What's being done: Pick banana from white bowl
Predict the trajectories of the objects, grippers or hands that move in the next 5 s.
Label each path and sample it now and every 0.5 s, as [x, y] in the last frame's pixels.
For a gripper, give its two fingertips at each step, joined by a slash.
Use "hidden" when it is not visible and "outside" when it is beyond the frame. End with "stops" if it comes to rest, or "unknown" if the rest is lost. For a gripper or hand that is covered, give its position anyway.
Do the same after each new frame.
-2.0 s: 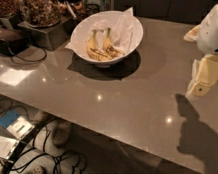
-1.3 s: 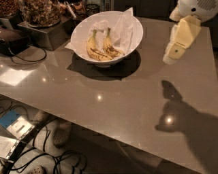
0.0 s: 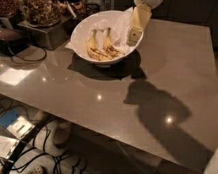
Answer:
robot gripper: [130, 45]/[138, 14] [122, 43]/[130, 15] [112, 39]/[122, 17] [107, 39]/[118, 22] [110, 47]/[123, 33] [110, 55]/[124, 41] [110, 57]/[125, 43] [110, 57]/[126, 43] [109, 54]/[127, 43] stops

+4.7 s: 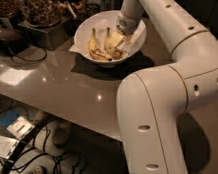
robot gripper: [109, 54]/[127, 43] [110, 54]/[127, 43] [110, 54]/[127, 43] [109, 54]/[124, 41] [108, 53]/[122, 38] [108, 53]/[123, 39] [107, 52]/[125, 40] [110, 53]/[123, 45] [110, 54]/[123, 47] [111, 57]/[122, 49] [112, 57]/[121, 49]

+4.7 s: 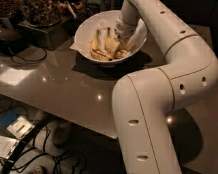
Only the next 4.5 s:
larger spotted banana: [113, 48] [113, 48] [113, 46] [113, 45] [115, 44] [117, 42] [120, 39] [125, 43] [127, 47] [129, 50]
robot gripper: [111, 57]/[122, 49] [112, 57]/[121, 49] [112, 55]/[119, 47] [112, 54]/[118, 46] [113, 53]/[119, 45] [115, 51]/[121, 43] [117, 49]/[123, 41] [122, 53]/[128, 44] [123, 58]/[130, 49] [124, 62]/[131, 52]

